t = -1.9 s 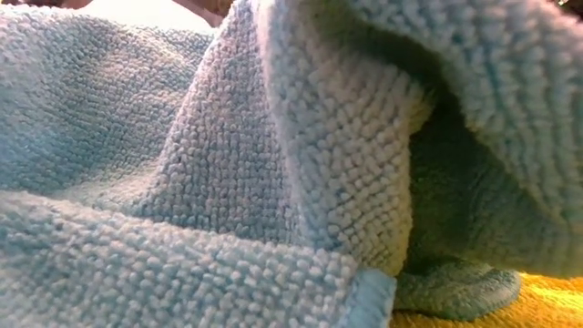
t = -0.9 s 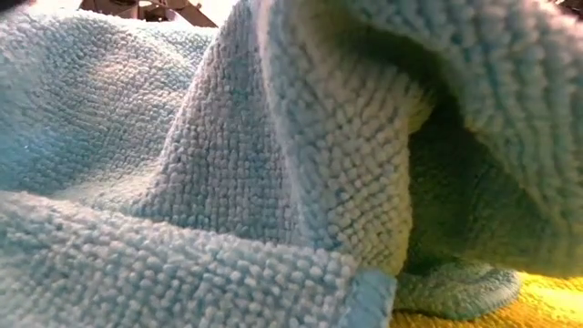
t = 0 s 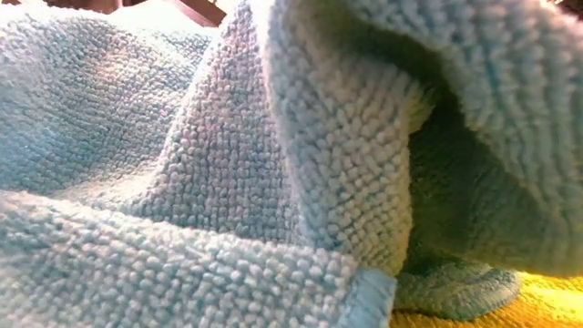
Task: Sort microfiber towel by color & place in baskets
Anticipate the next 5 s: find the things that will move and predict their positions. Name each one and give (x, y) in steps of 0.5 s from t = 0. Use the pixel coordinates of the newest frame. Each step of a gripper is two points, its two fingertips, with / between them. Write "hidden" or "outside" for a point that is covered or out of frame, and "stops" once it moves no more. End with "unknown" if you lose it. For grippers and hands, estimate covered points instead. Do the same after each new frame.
robot's left gripper: (340, 145)/(341, 146) (322, 182)/(323, 184) (313, 132)/(317, 133) (278, 79)/(282, 75) (191, 30)/(196, 24) (87, 5)/outside outside outside outside outside (287, 16)/(287, 16)
robot's right gripper: (449, 109)/(463, 126) (449, 108)/(462, 125) (450, 110)/(463, 127) (453, 113)/(463, 126) (453, 113)/(461, 125) (441, 93)/(449, 110) (435, 83)/(445, 103) (435, 81)/(444, 102) (435, 82)/(444, 103) (433, 82)/(442, 100) (436, 86)/(444, 103)

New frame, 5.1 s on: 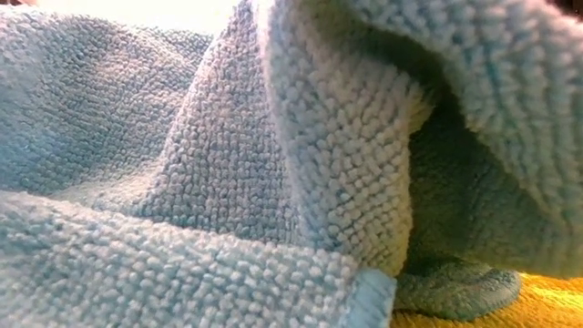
robot's left gripper: (305, 31)/(305, 31) (332, 161)/(332, 161) (331, 186)/(332, 186) (330, 92)/(332, 90) (320, 134)/(323, 132) (301, 177)/(305, 177) (313, 112)/(316, 109) (249, 92)/(250, 88) (164, 78)/(158, 69) (132, 81)/(122, 71) (121, 75)/(108, 65)
robot's right gripper: (437, 88)/(445, 105) (443, 97)/(451, 112) (448, 100)/(454, 116) (450, 104)/(457, 119) (449, 104)/(456, 119) (449, 104)/(456, 119) (448, 97)/(454, 115) (408, 54)/(412, 80) outside/(383, 31) (317, 18)/(324, 62) (341, 186)/(345, 191)

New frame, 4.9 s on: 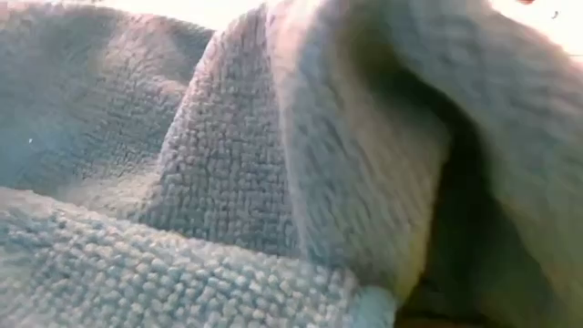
light blue microfiber towel: (293, 169) (273, 151) (320, 32) (342, 82) hidden hidden hidden hidden hidden hidden hidden
robot's left gripper: (121, 76)/(108, 65) (125, 76)/(114, 66) (149, 71)/(141, 64) (172, 90)/(171, 86) (179, 101)/(183, 97) (179, 102)/(184, 98) (179, 102)/(185, 98) (179, 102)/(185, 98) (179, 102)/(185, 98) (177, 103)/(182, 100) (175, 105)/(178, 102)
robot's right gripper: (339, 178)/(341, 185) (362, 50)/(363, 52) outside (344, 78)/(344, 78) (315, 137)/(315, 137) (302, 204)/(303, 204) (303, 187)/(309, 189) (308, 145)/(315, 147) (304, 207)/(311, 207) (300, 181)/(308, 183) (302, 113)/(313, 120)

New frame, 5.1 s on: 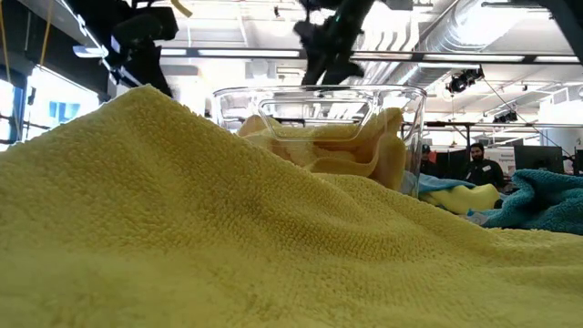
teal microfiber towel: (542, 204) (542, 204) (542, 204) (542, 207) (518, 189) (458, 135) (397, 81) (328, 83) (317, 119) hidden hidden
robot's left gripper: (172, 107)/(174, 105) (168, 109)/(170, 108) (168, 110)/(168, 108) (168, 110)/(168, 108) (168, 110)/(168, 107) (168, 109)/(169, 107) (180, 103)/(181, 100) (197, 96)/(201, 92) stops
robot's right gripper: (309, 102)/(320, 109) (357, 76)/(371, 77) (416, 112)/(439, 114) (536, 185)/(576, 183) (542, 263)/outside (537, 240)/(541, 240) (421, 82)/(422, 82) (341, 84)/(341, 84) (315, 157)/(315, 157) (299, 199)/(305, 199) (298, 140)/(305, 142)

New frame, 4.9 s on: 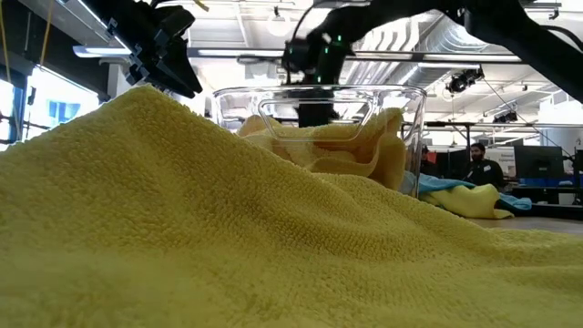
yellow microfiber towel: hidden hidden hidden hidden hidden hidden hidden hidden (239, 54) (322, 108) (321, 144)
robot's left gripper: (197, 96)/(203, 91) (197, 96)/(203, 92) (197, 96)/(203, 92) (189, 103)/(194, 100) (161, 120)/(164, 117) (112, 151)/(113, 149) (67, 214)/(66, 215) (125, 143)/(125, 143) (248, 10)/(248, 10) (322, 86)/(322, 86) (334, 160)/(334, 160)
robot's right gripper: (301, 152)/(308, 154) (297, 182)/(304, 182) (305, 199)/(312, 198) (307, 138)/(315, 142) (347, 96)/(359, 100) (407, 74)/(427, 89) (456, 53)/(471, 72) (550, 85)/(551, 99) outside/(581, 176) outside/(579, 175) outside/(578, 174)

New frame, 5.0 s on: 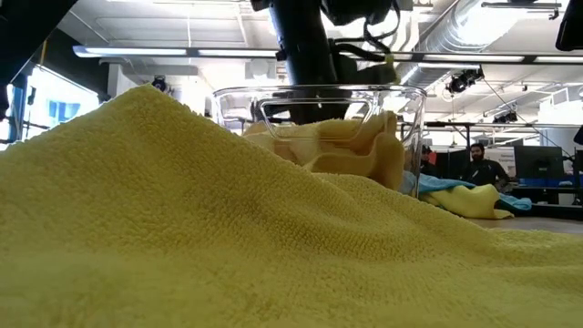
robot's left gripper: (334, 160)/(334, 160) (323, 157)/(336, 155) (326, 105)/(342, 99) (322, 183)/(340, 181) (320, 196)/(338, 196) (323, 171)/(340, 169) (300, 128)/(308, 126) (277, 158)/(275, 159) (270, 181)/(267, 184) (287, 124)/(286, 124) (318, 183)/(323, 183)
robot's right gripper: outside/(578, 174) outside/(577, 174) outside/(578, 174) outside/(578, 174) outside/(577, 174) outside/(577, 174) outside/(578, 174) (549, 140)/(554, 162) (516, 142)/(529, 164) (502, 147)/(517, 167) (525, 164)/(535, 180)

